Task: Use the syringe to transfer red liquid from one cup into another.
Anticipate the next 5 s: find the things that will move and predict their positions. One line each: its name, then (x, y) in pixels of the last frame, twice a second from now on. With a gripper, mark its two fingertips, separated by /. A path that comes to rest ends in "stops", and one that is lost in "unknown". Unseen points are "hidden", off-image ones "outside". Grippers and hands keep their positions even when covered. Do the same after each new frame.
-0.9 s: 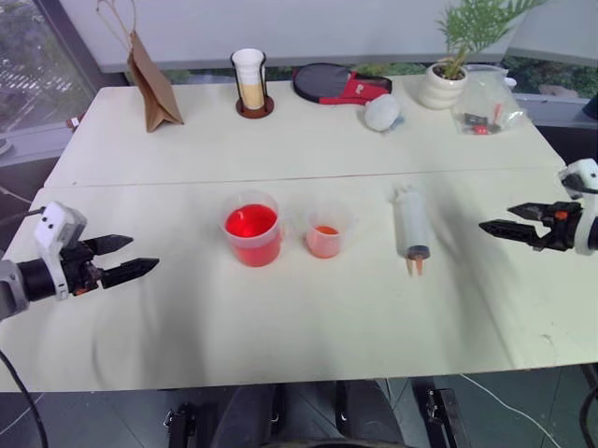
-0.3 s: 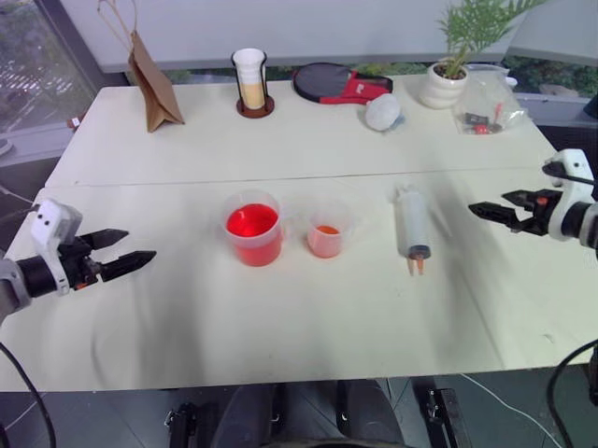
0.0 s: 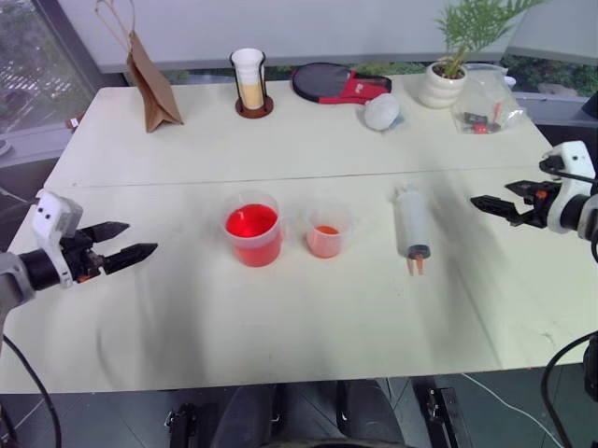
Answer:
clear plastic syringe: (414, 226) (414, 226) (412, 225) (394, 166) (314, 51) (229, 142) (218, 170) (223, 171) (227, 166) (226, 158) (219, 112)
left gripper: (158, 245)/(130, 225) (189, 213)/(177, 173) (235, 236)/(235, 181) (228, 214)/(217, 164) (183, 161)/(158, 126) (168, 146)/(142, 109) (199, 125)/(175, 87) (214, 121)/(207, 107) (221, 105)/(217, 95) (221, 96)/(215, 79) (184, 162)/(172, 139)
right gripper: (470, 200)/(505, 186) (431, 198)/(447, 189) (402, 211)/(410, 203) (378, 163)/(391, 157) (296, 24)/(326, 16) (215, 153)/(237, 133) (205, 178)/(227, 156) (209, 179)/(232, 158) (213, 173)/(237, 154) (213, 175)/(238, 155) (202, 128)/(231, 113)

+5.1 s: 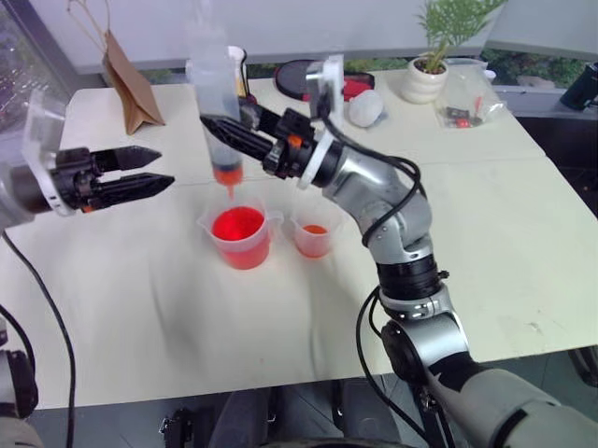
clear plastic syringe: (217, 101) (317, 89) (323, 133) (323, 148) (329, 149) (329, 156) (329, 163) (370, 134) (424, 125) (421, 222) (411, 228)
left gripper: (175, 179)/(162, 154) (199, 134)/(184, 109) (271, 85)/(256, 54) (315, 84)/(301, 52) (332, 85)/(326, 73) (335, 96)/(331, 89) (335, 108)/(331, 100) (301, 122)/(296, 107) (260, 163)/(256, 138) (283, 240)/(280, 210) (244, 229)/(235, 206)
right gripper: (199, 117)/(230, 103) (298, 92)/(333, 85) (307, 144)/(337, 132) (306, 160)/(336, 147) (311, 161)/(341, 148) (313, 165)/(342, 151) (313, 165)/(342, 152) (356, 132)/(383, 123) (410, 118)/(434, 113) (404, 210)/(418, 204) (419, 206)/(439, 199)

